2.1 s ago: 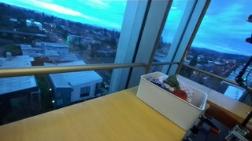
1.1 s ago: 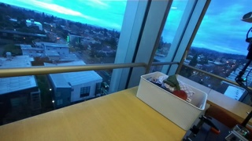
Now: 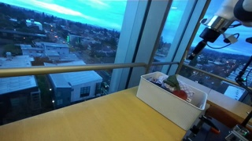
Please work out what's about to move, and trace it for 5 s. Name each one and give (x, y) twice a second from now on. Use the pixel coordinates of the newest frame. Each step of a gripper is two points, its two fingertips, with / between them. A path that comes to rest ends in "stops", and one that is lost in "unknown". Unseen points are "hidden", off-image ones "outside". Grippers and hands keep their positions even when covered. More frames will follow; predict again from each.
red radish plush toy: (177, 89) (177, 89) (177, 91) (177, 93) (179, 82) (178, 56) (176, 24) (159, 4) (85, 22) (81, 39) (125, 69)
purple checkered garment: (173, 88) (173, 88) (173, 88) (173, 89) (174, 84) (168, 70) (156, 53) (134, 48) (77, 79) (77, 84) (118, 99)
gripper: (192, 57)/(190, 60) (179, 70)/(176, 74) (175, 83)/(172, 88) (174, 91)/(171, 95) (174, 84)/(173, 85) (179, 54)/(178, 54) (173, 18)/(173, 17) outside (90, 20)/(84, 18) (99, 33)/(95, 32) (134, 61)/(132, 61)

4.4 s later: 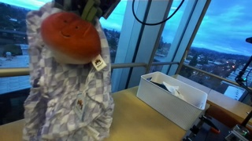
red radish plush toy: (72, 33) (116, 63) (143, 91) (148, 110) (148, 116) stops
purple checkered garment: (69, 81) (110, 96) (131, 108) (131, 116) (131, 118) stops
dark navy garment: (163, 89) (163, 89) (163, 89) (163, 89) (163, 89) (163, 89) (163, 90) (163, 90) (164, 91) (165, 88) (166, 74)
small cream cloth: (173, 90) (173, 90) (173, 90) (173, 90) (173, 90) (173, 90) (173, 91) (173, 91) (174, 91) (176, 86) (181, 69)
gripper: (89, 31)/(84, 31) (129, 53)/(127, 54) (146, 87)/(144, 88) (160, 80)/(151, 82) (182, 58)/(171, 57) (184, 67)/(175, 67) (172, 82)/(164, 82) (166, 95)/(158, 97) (162, 98)/(157, 99) (163, 89)/(163, 89) (168, 61)/(168, 61)

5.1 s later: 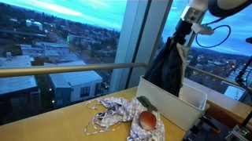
dark navy garment: (165, 69) (159, 43) (152, 40) (123, 75) (122, 110) (118, 116) stops
small cream cloth: (183, 63) (189, 20) (188, 13) (154, 44) (148, 92) (146, 109) (146, 113) stops
gripper: (169, 53)/(169, 53) (170, 11)/(170, 11) outside (132, 35)/(132, 35) (134, 80)/(132, 80) (152, 70)/(144, 72) (180, 63)/(170, 62) (183, 76)/(175, 76) (175, 94)/(167, 96) (170, 105)/(162, 108) (167, 105)/(162, 106)

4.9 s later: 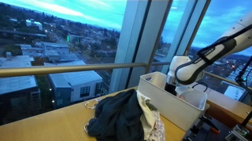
white towel: (169, 96) (169, 92) (175, 77) (173, 45) (161, 33) (142, 65) (135, 97) (127, 106) (101, 113) (75, 122) (75, 122)
pink and orange garment: hidden hidden (161, 73) (156, 38) (140, 23) (120, 55) (117, 91) (118, 104) (107, 116) (63, 121) (63, 121)
gripper: (168, 105)/(162, 107) (167, 99)/(165, 99) (172, 74)/(171, 73) (172, 40)/(171, 40) (163, 8)/(161, 7) (134, 57)/(132, 57) (135, 90)/(130, 92) (153, 70)/(142, 71) (178, 63)/(169, 63) (179, 76)/(171, 77) (170, 95)/(163, 97)

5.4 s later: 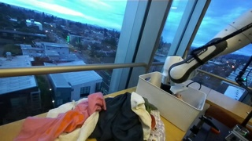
peach shirt: (173, 97) (173, 97) (170, 93) (169, 77) (157, 53) (135, 47) (106, 73) (94, 98) (95, 106) (98, 108) (100, 110)
brown plush animal: hidden hidden (175, 94) (179, 69) (177, 37) (166, 15) (136, 42) (119, 83) (122, 101) (119, 122) (116, 137)
gripper: (166, 104)/(158, 107) (164, 106)/(159, 107) (168, 97)/(168, 97) (173, 70)/(173, 70) (169, 39)/(169, 39) (155, 10)/(155, 10) (114, 43)/(114, 43) (114, 84)/(114, 84) (125, 92)/(119, 95) (152, 68)/(144, 72) (162, 64)/(158, 69)

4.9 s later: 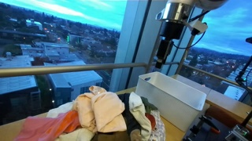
peach shirt: (100, 110) (100, 110) (100, 110) (100, 110) (100, 111) (97, 116) (96, 117) (100, 97) (109, 66) (137, 58) (161, 59)
gripper: (162, 64)/(158, 68) (162, 64)/(158, 69) (154, 71)/(150, 80) (133, 83)/(126, 95) (111, 89)/(100, 100) (105, 112)/(93, 124) (104, 115)/(96, 121) (100, 93)/(96, 95) (118, 59)/(114, 61) (143, 52)/(139, 52) (170, 55)/(167, 56)

